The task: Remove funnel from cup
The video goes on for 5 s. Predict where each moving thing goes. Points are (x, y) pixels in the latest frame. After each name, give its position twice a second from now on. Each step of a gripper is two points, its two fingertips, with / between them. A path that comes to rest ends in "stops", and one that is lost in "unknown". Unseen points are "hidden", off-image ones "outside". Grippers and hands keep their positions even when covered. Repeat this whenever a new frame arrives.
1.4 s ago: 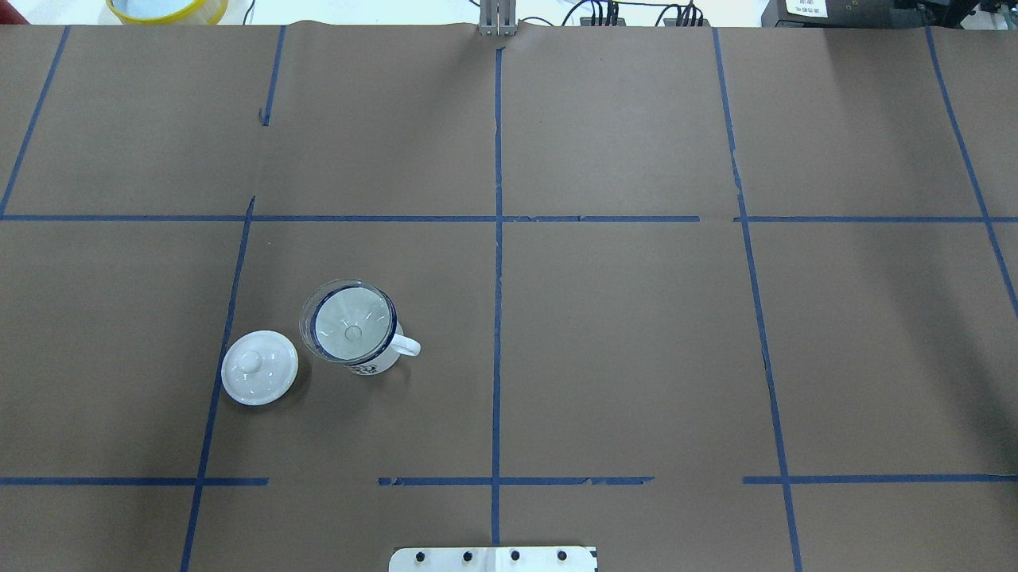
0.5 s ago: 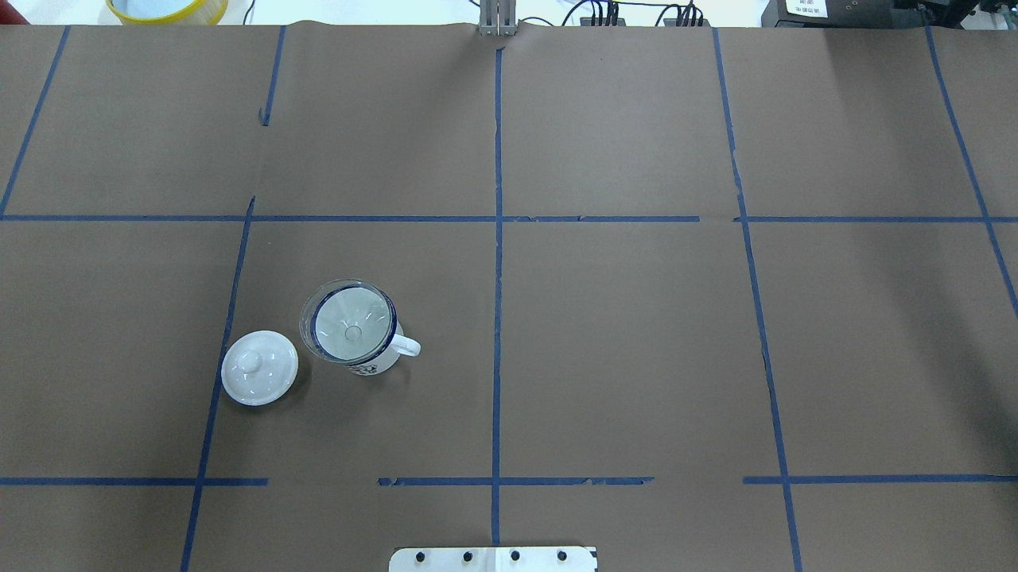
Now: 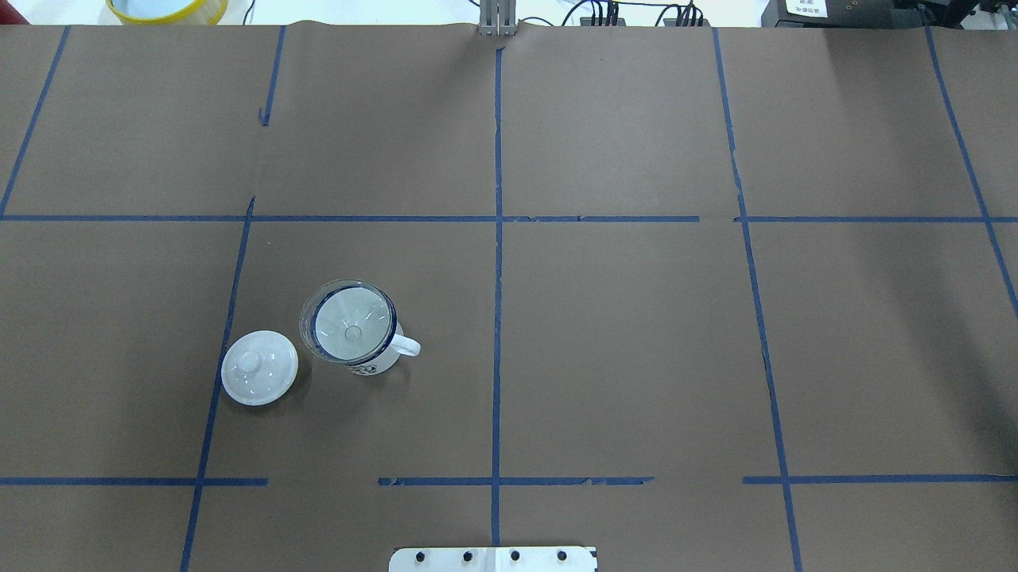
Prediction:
clear glass funnel: (348, 323) (348, 323) (348, 323) (348, 323) (348, 323) (348, 323) (348, 323) (345, 321) (324, 298) (366, 218) (367, 157)
robot's left gripper: outside outside outside/(27, 141) (130, 184)/(195, 197) (281, 251)/(350, 252) (351, 296)/(414, 294) (367, 310)/(416, 309) (385, 313)/(388, 313) (371, 291)/(374, 291) (396, 188)/(399, 187) (375, 107)/(376, 105)

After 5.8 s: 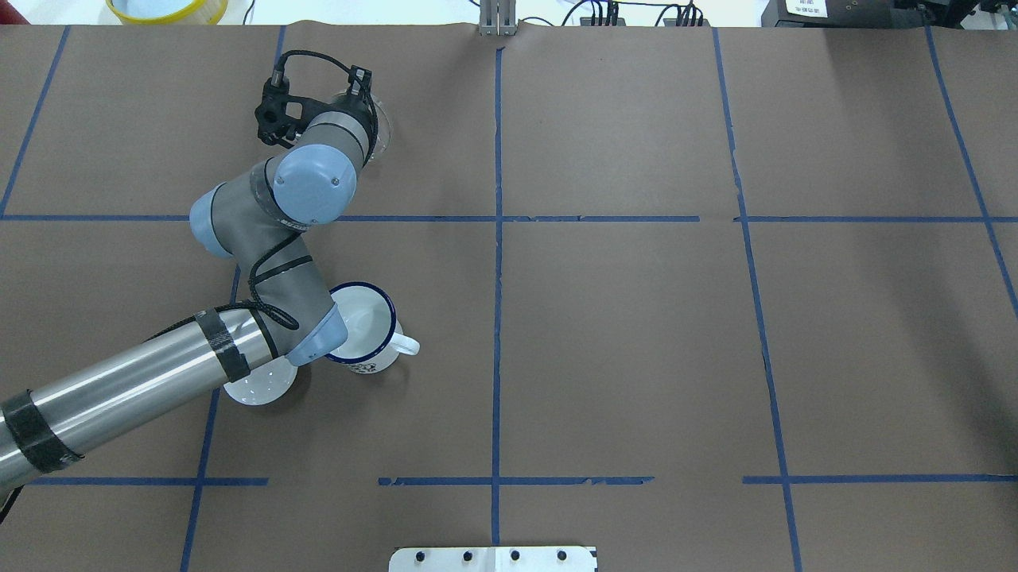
robot's left gripper: (362, 96)/(363, 93) (355, 108)/(366, 78) (334, 128)/(369, 85) (248, 183)/(309, 163) (166, 249)/(239, 255) (198, 312)/(263, 321) (209, 341)/(270, 350) (221, 367)/(281, 374) (223, 368)/(281, 374) (224, 367)/(279, 373) (237, 367)/(271, 371)

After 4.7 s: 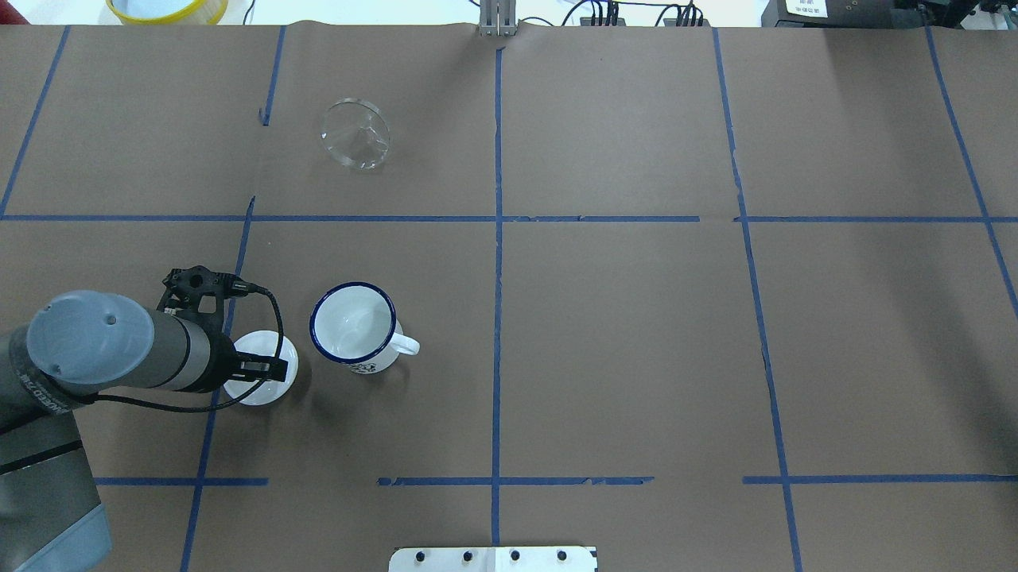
robot's left gripper: (227, 368)/(278, 373) (238, 365)/(267, 367) (228, 352)/(264, 355) (224, 344)/(267, 347) (233, 342)/(274, 344) (238, 343)/(267, 345) (233, 344)/(268, 345) (238, 345)/(264, 346) (249, 345)/(250, 345) (229, 346)/(258, 347) (210, 353)/(262, 354)

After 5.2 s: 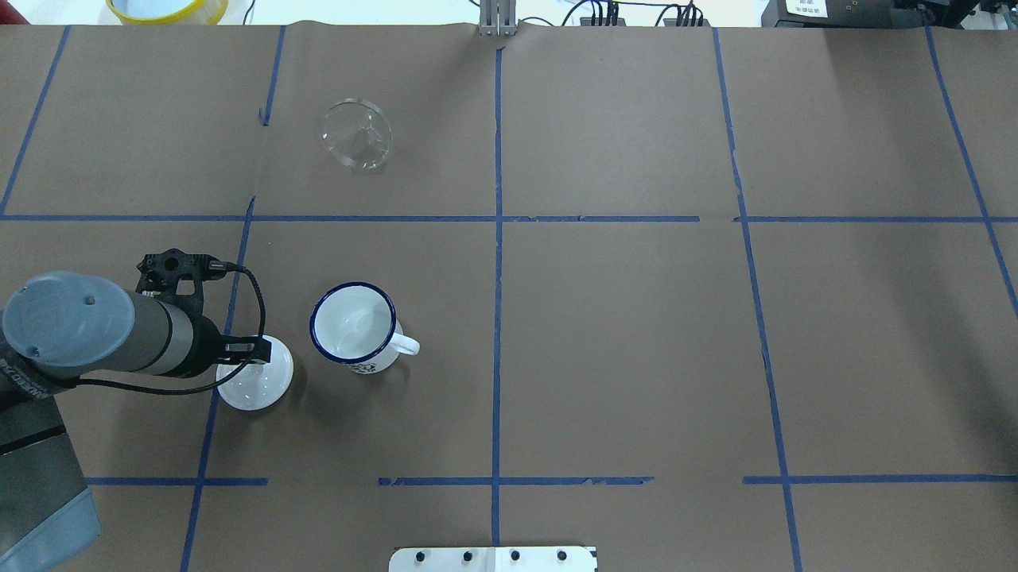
white lid with knob: (254, 373) (252, 373) (245, 359) (245, 327) (316, 309) (336, 308) (350, 323) stops
robot's left gripper: (213, 356)/(263, 356) (230, 360)/(257, 360) (221, 349)/(245, 349) (221, 312)/(249, 312) (299, 291)/(325, 290) (316, 290)/(342, 288) (331, 304)/(357, 302) (328, 307)/(354, 305) (329, 307)/(354, 305) (311, 305)/(368, 301) (219, 215)/(290, 225)

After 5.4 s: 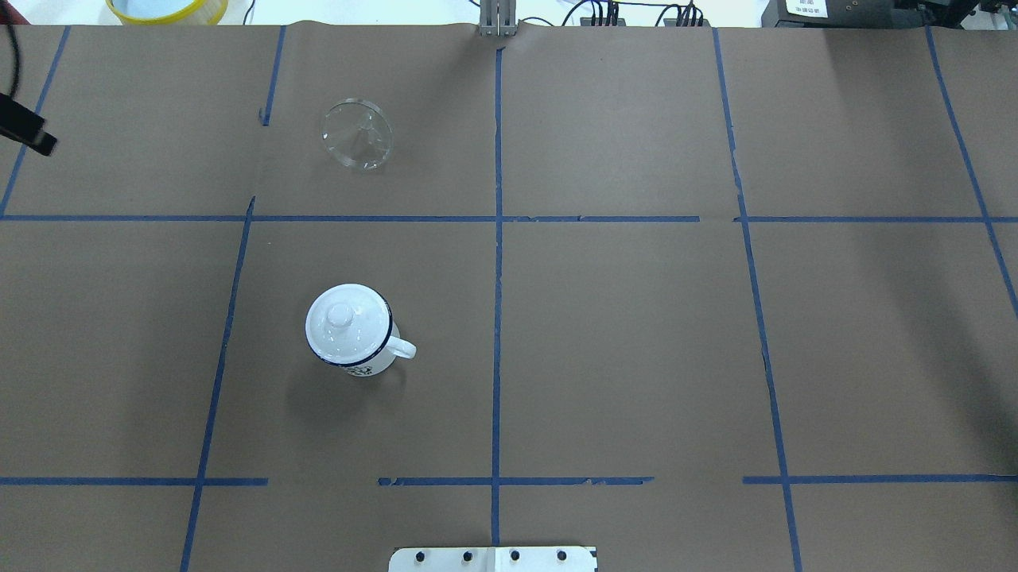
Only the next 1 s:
robot's left gripper: outside/(44, 151) outside outside

